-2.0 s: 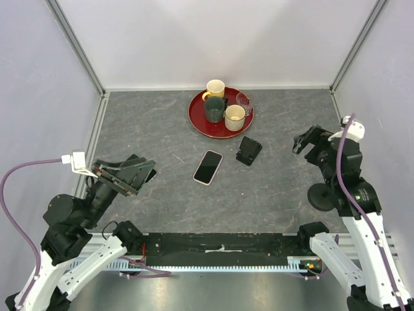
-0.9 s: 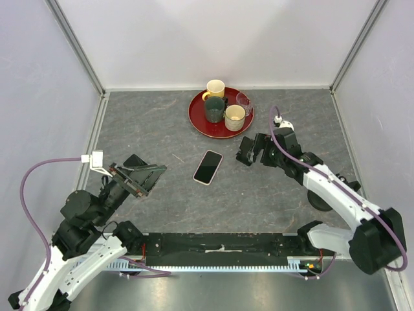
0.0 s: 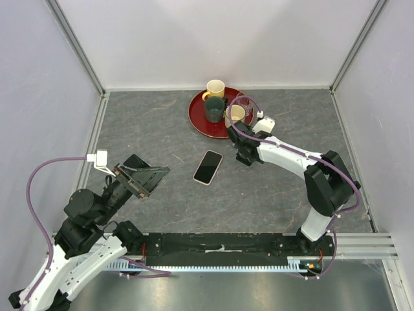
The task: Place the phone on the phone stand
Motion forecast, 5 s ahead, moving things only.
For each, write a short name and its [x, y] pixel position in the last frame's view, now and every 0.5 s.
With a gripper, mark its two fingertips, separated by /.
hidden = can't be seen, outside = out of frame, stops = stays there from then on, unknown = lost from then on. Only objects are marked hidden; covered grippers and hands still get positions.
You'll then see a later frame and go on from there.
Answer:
black folding phone stand: [249, 151] [247, 150] [247, 149] [246, 149] [246, 149] [246, 149] [246, 161] [243, 167] stops
robot's left gripper: [162, 166]/[169, 167] [161, 167]/[166, 168] [163, 170]/[171, 170] [165, 171]/[173, 170] [164, 172]/[170, 173] [163, 174]/[168, 175] [168, 174]/[175, 173] [198, 178]/[211, 179] [230, 160]/[239, 165] [236, 159]/[257, 163] [227, 166]/[248, 164]
robot's right gripper: [245, 144]/[262, 153] [255, 149]/[255, 149] [246, 149]/[268, 153] [238, 129]/[256, 141] [244, 134]/[259, 147] [247, 136]/[258, 145] [240, 150]/[256, 151] [237, 165]/[257, 162] [266, 149]/[290, 148] [287, 149]/[313, 150] [317, 150]/[343, 154]

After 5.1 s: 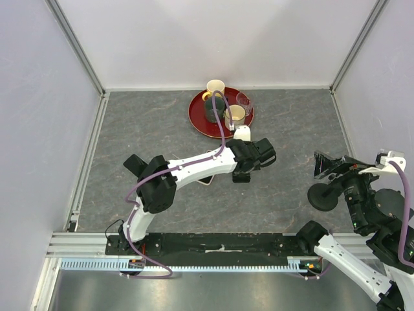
black folding phone stand: [242, 169] [244, 170] [244, 170] [245, 170] [244, 170] [241, 168] [216, 152] [167, 117] [175, 113] stops
robot's left gripper: [227, 166]/[248, 164] [230, 166]/[251, 164] [233, 166]/[254, 165] [233, 165]/[254, 161] [233, 167]/[253, 163] [236, 165]/[252, 163] [209, 142]/[227, 143] [156, 114]/[172, 112] [166, 105]/[181, 104] [168, 111]/[183, 110] [152, 112]/[172, 106]
robot's right gripper: [318, 150]/[344, 155] [319, 150]/[345, 155] [319, 151]/[345, 155] [319, 151]/[345, 155] [319, 151]/[345, 155] [319, 151]/[345, 155] [315, 151]/[341, 156] [305, 148]/[331, 152] [296, 146]/[322, 148] [294, 146]/[321, 148] [290, 147]/[316, 148]

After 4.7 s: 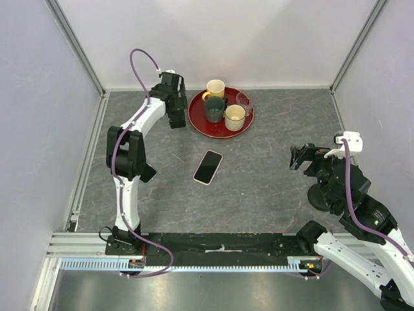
black phone: [140, 168] [140, 168] [140, 168] [140, 168] [140, 168] [140, 168] [140, 168] [140, 168] [140, 168] [138, 157] [149, 144]
robot's left gripper: [164, 109]/[182, 106] [137, 146]/[158, 140] [136, 171]/[155, 159] [123, 169]/[135, 153] [128, 169]/[140, 153] [129, 171]/[142, 156] [131, 174]/[143, 159] [133, 176]/[144, 161] [136, 173]/[143, 162] [130, 160]/[140, 147] [142, 145]/[155, 138]
robot's right gripper: [293, 146]/[320, 148] [284, 149]/[308, 149] [250, 165]/[271, 163] [260, 163]/[281, 162] [260, 162]/[282, 160] [258, 161]/[280, 159] [256, 161]/[278, 159] stops

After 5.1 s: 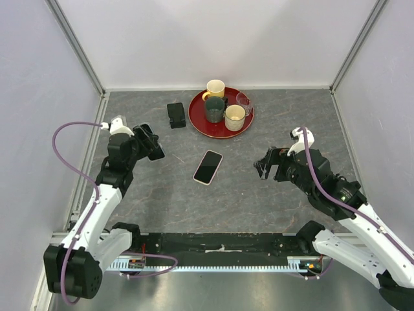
black phone: [151, 142] [170, 112] [177, 103] [176, 106] stops
robot's left gripper: [142, 143]/[156, 136] [162, 109]/[177, 107] [168, 99]/[184, 98] [164, 99]/[180, 96] [166, 105]/[180, 101] [167, 107]/[182, 103] [168, 107]/[182, 102] [166, 110]/[183, 104] [162, 122]/[175, 109] [170, 135]/[181, 126] [179, 142]/[188, 133]
robot's right gripper: [256, 162]/[278, 161] [259, 160]/[281, 159] [257, 157]/[280, 155] [258, 154]/[281, 153] [259, 154]/[282, 153] [259, 154]/[281, 152] [259, 154]/[282, 152] [258, 153]/[281, 152] [243, 164]/[264, 161] [274, 167]/[298, 174] [330, 146]/[350, 167]

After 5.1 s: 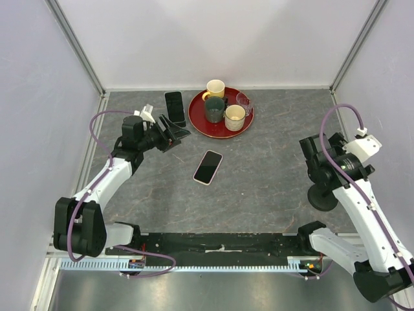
black round-base phone stand: [331, 192] [331, 192] [324, 191] [307, 187] [279, 185] [251, 183] [241, 180] stops
robot's left gripper: [181, 140]/[189, 132] [181, 140]/[189, 133] [182, 141]/[189, 133] [176, 138]/[183, 130] [176, 142]/[183, 133] [179, 142]/[186, 134] [184, 141]/[190, 133] [207, 153]/[213, 151] [236, 174]/[241, 190] [235, 165]/[247, 180] [231, 161]/[242, 174]
robot's right gripper: [335, 154]/[354, 175] [347, 175]/[360, 193] [347, 177]/[350, 182] [328, 171]/[331, 175] [296, 171]/[299, 175] [255, 165]/[258, 169] [244, 154]/[256, 170] [254, 159]/[277, 162] [251, 152]/[266, 154] [246, 162]/[256, 163] [249, 166]/[256, 167]

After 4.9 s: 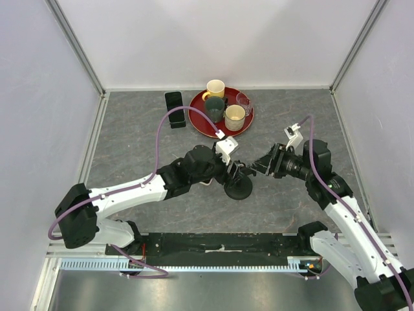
phone in pink case: [208, 167] [208, 167] [208, 167] [208, 167] [208, 167] [207, 167] [206, 167] [192, 142] [181, 133] [184, 131] [190, 130]
robot's left gripper: [232, 162]/[243, 174] [227, 159]/[240, 174] [217, 150]/[233, 167] [204, 146]/[222, 155] [200, 161]/[217, 170] [201, 163]/[216, 171] [202, 163]/[215, 170] [185, 139]/[201, 144] [174, 132]/[190, 133] [181, 132]/[195, 132] [185, 132]/[197, 133]
robot's right gripper: [249, 165]/[256, 166] [249, 173]/[256, 174] [248, 179]/[256, 181] [255, 172]/[267, 172] [257, 174]/[271, 173] [258, 174]/[272, 174] [260, 171]/[276, 171] [261, 155]/[278, 156] [194, 167]/[212, 156] [189, 151]/[203, 144] [193, 146]/[194, 146]

